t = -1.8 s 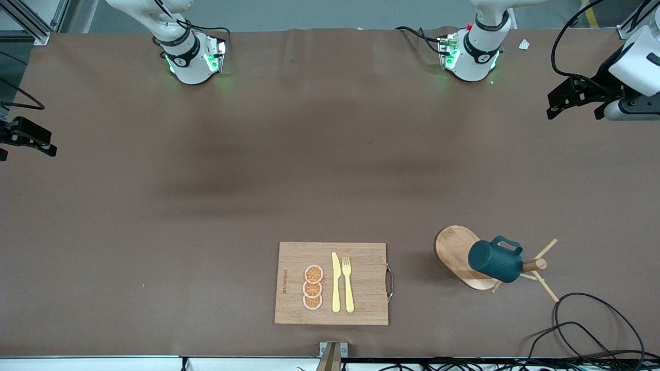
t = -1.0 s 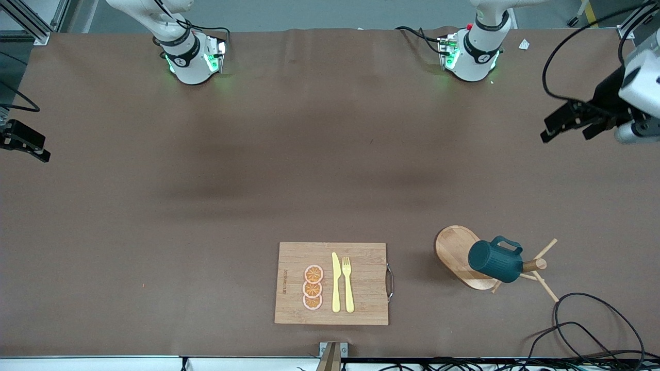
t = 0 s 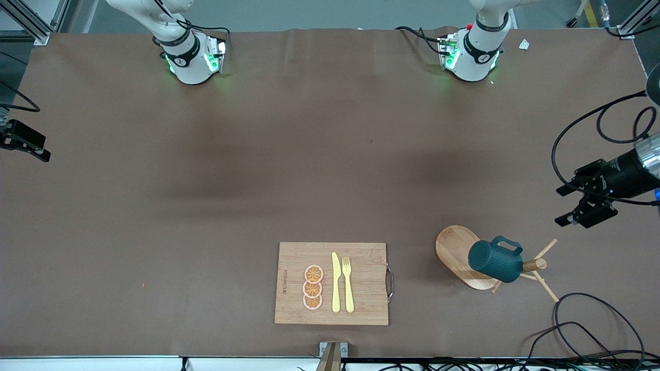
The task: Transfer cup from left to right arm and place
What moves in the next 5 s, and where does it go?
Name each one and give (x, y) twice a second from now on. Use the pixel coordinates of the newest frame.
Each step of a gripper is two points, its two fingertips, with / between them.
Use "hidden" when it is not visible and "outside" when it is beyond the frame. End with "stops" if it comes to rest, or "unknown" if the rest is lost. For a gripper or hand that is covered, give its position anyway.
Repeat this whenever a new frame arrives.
robot's left gripper: (558, 221)/(559, 193) (548, 244)/(537, 214) (530, 253)/(519, 223) (521, 259)/(510, 229) (501, 263)/(492, 234) (498, 266)/(490, 237) (502, 270)/(493, 241) (500, 274)/(492, 244) (499, 277)/(491, 248) (497, 279)/(489, 250) (494, 279)/(487, 253)

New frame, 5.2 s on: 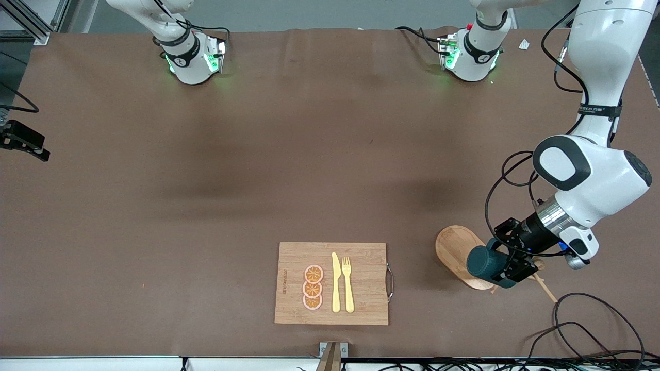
dark teal mug: (492, 265) (498, 261) (488, 246) (441, 221) (404, 193) (366, 164) (350, 149) (343, 146) (334, 147) (324, 149) (317, 153)
robot's left gripper: (494, 279)/(487, 253) (496, 276)/(491, 250) (500, 262)/(498, 233) (416, 235)/(423, 208) (358, 194)/(373, 173) (345, 166)/(361, 146) (339, 160)/(356, 141) (332, 156)/(350, 142) (322, 151)/(341, 139) (310, 154)/(331, 146) (305, 159)/(327, 153)

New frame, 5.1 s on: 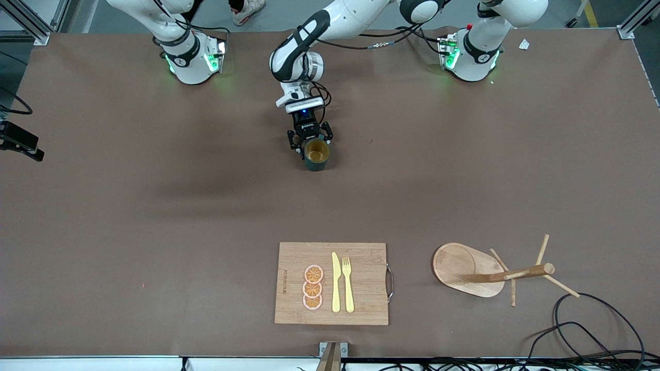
robot's left gripper: (304, 158)/(326, 152) (302, 158)/(327, 152) (300, 151)/(324, 141) (296, 136)/(321, 125) (286, 119)/(313, 108) (300, 116)/(330, 101) (343, 129)/(370, 107) (434, 150)/(452, 121) (538, 176)/(550, 142) (603, 184)/(617, 149) (611, 179)/(641, 151)

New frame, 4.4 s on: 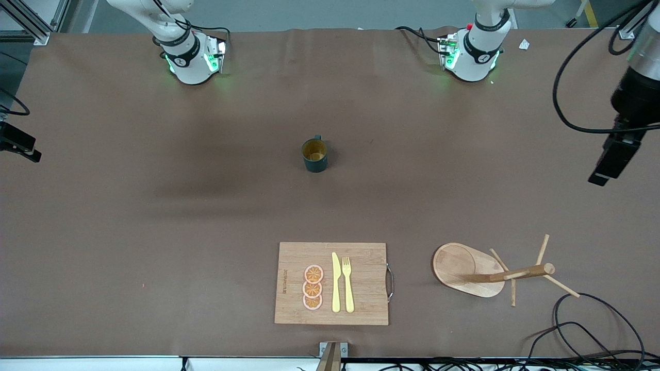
robot's left gripper: (595, 183)/(609, 148) (618, 181)/(645, 152) (577, 174)/(612, 150) (559, 162)/(600, 145) (592, 125)/(644, 123) (595, 131)/(645, 131) (588, 138)/(636, 138) (590, 139)/(638, 139) (597, 144)/(647, 143) (547, 133)/(593, 136) (539, 131)/(583, 135)
robot's right gripper: outside/(37, 158) outside/(37, 158) outside/(37, 158) outside/(37, 158) outside/(37, 158) outside/(37, 158) outside/(37, 158) outside/(37, 158) (15, 163)/(60, 158) (125, 172)/(162, 163) (213, 152)/(246, 160)

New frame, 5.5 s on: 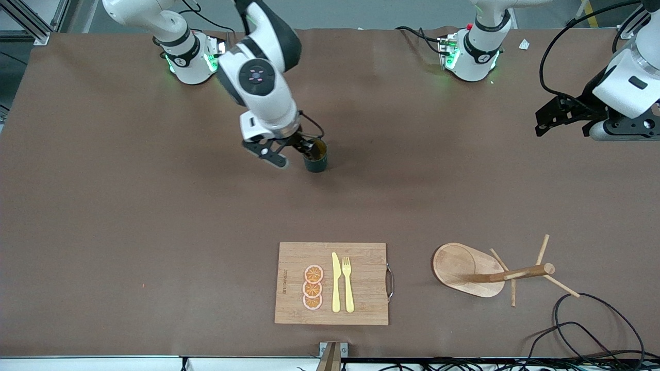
dark teal mug: (315, 155) (315, 155) (314, 155) (310, 158) (275, 188) (190, 226) (167, 233) (156, 232) (147, 232) stops
robot's left gripper: (538, 133)/(581, 134) (536, 136)/(577, 134) (537, 137)/(579, 134) (538, 137)/(579, 135) (540, 138)/(582, 136) (542, 138)/(584, 136) (548, 140)/(589, 136) (551, 141)/(592, 137) (551, 141)/(592, 137) (548, 140)/(588, 136) (530, 127)/(572, 126)
robot's right gripper: (284, 144)/(310, 157) (311, 149)/(333, 162) (318, 156)/(330, 163) (317, 161)/(318, 161) (277, 188)/(278, 189) (197, 229)/(199, 229) (157, 237)/(158, 237) (155, 232)/(157, 232) (140, 239)/(160, 237) (90, 238)/(126, 236) (53, 199)/(95, 198)

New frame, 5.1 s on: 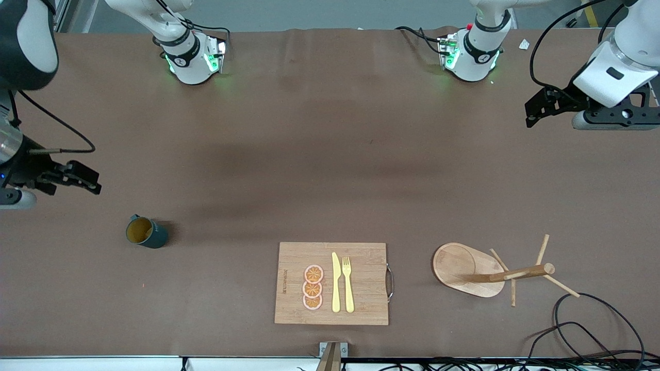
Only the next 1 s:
robot's right gripper: (55, 190)/(97, 189) (39, 160)/(82, 161) (40, 155)/(83, 157)

